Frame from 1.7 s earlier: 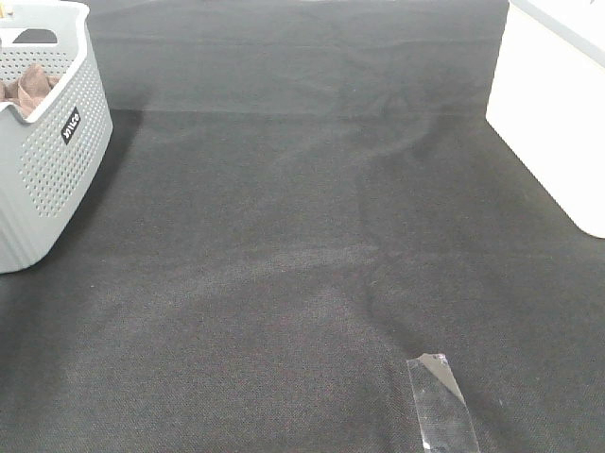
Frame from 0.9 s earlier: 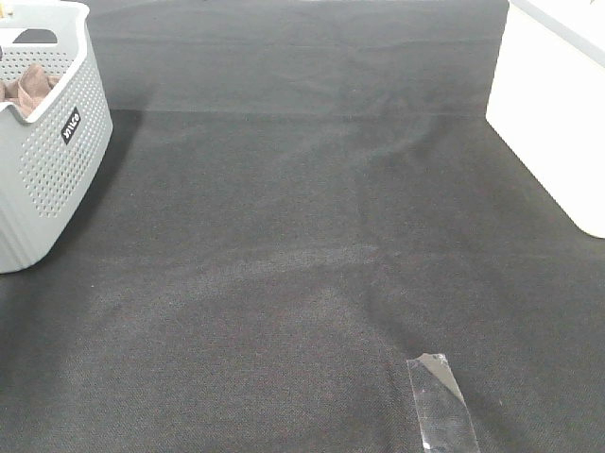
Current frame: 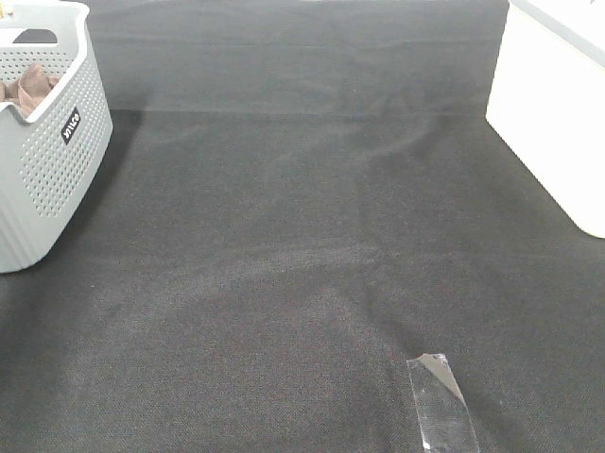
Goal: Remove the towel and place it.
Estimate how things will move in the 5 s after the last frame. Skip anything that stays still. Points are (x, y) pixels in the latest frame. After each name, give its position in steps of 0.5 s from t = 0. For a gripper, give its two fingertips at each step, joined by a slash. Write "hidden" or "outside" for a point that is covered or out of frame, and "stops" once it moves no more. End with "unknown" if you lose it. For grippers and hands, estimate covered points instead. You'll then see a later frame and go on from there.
brown towel: (26, 91) (20, 76) (34, 58) (90, 52) (159, 59) (180, 71) (201, 82) (206, 87) (206, 90) (201, 80) (254, 79)
right gripper: outside outside outside (504, 133)/(504, 116) (401, 55)/(406, 38) (348, 76)/(359, 53) (295, 96)/(313, 68) (287, 99)/(301, 76) (296, 96)/(301, 82) outside outside

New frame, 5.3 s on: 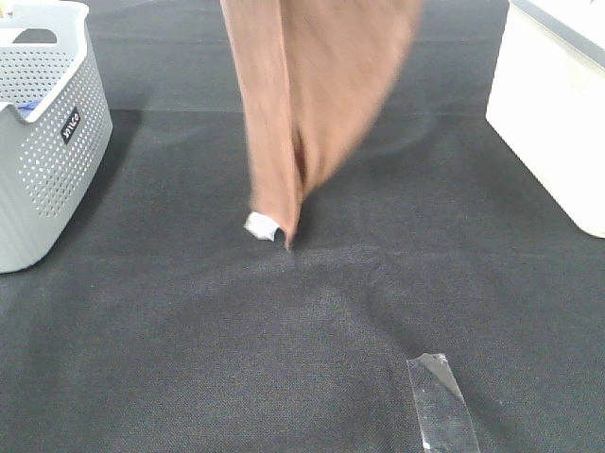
brown towel: (312, 87) (304, 77) (302, 69) (305, 65) (292, 65) (310, 72) (309, 76) (312, 74) (314, 70) (299, 104) (291, 179)

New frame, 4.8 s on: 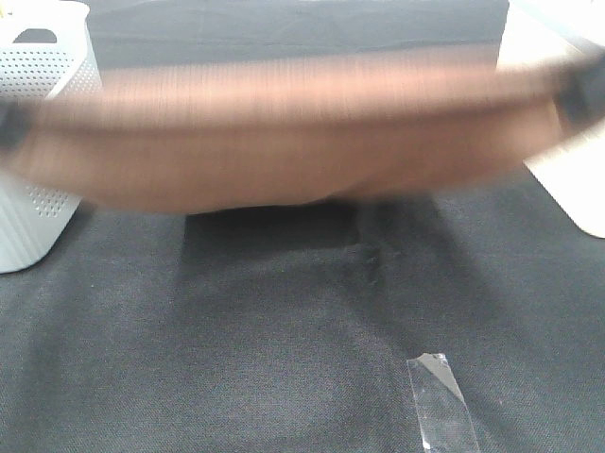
brown towel: (288, 134) (295, 247) (301, 317) (303, 327) stops
left gripper: (9, 146)/(15, 143) outside outside outside outside outside outside (76, 316)/(165, 335) (90, 227)/(170, 238) (124, 163)/(187, 164) (152, 178)/(205, 176)
right gripper: (562, 121)/(568, 125) (586, 291)/(592, 294) (583, 411)/(590, 416) outside outside outside outside (519, 230)/(588, 232) (494, 183)/(559, 193) (454, 145)/(509, 158) (414, 174)/(463, 180)

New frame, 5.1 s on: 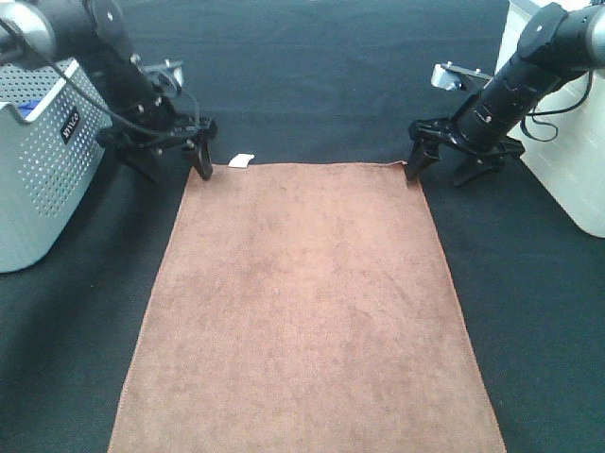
brown towel: (302, 323) (302, 323) (302, 323) (302, 323) (305, 312) (310, 292) (305, 285) (304, 289) (304, 296) (305, 300) (305, 302)
left gripper: (155, 181)/(207, 179) (171, 185)/(220, 181) (195, 188)/(214, 186) (205, 189)/(211, 188) (206, 162)/(212, 161) (209, 112)/(214, 110) (210, 85)/(216, 83) (212, 94)/(218, 92) (215, 119)/(220, 117) (219, 123)/(226, 122) (199, 103)/(221, 105)
right gripper: (408, 179)/(457, 185) (389, 175)/(434, 178) (383, 178)/(403, 177) (385, 179)/(392, 177) (387, 146)/(393, 144) (386, 83)/(391, 82) (389, 87)/(394, 86) (388, 107)/(394, 106) (386, 113)/(391, 112) (389, 116)/(396, 117) (395, 94)/(414, 95)

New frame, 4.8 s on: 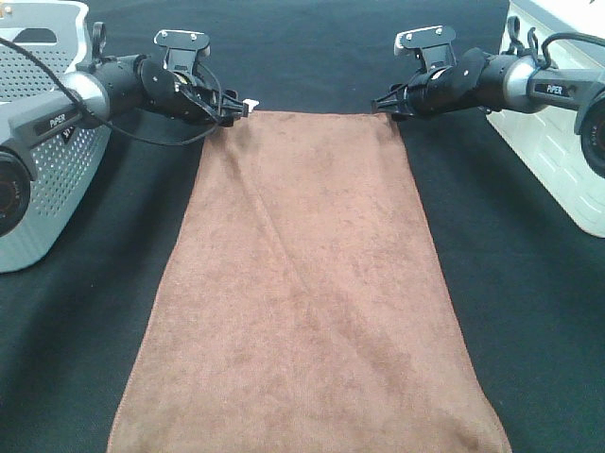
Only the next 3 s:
left gripper: (222, 126)/(230, 125) (164, 69)/(208, 76) (72, 9)/(148, 19) outside outside outside outside
right gripper: (390, 117)/(399, 120) (402, 59)/(437, 58) outside outside outside outside outside

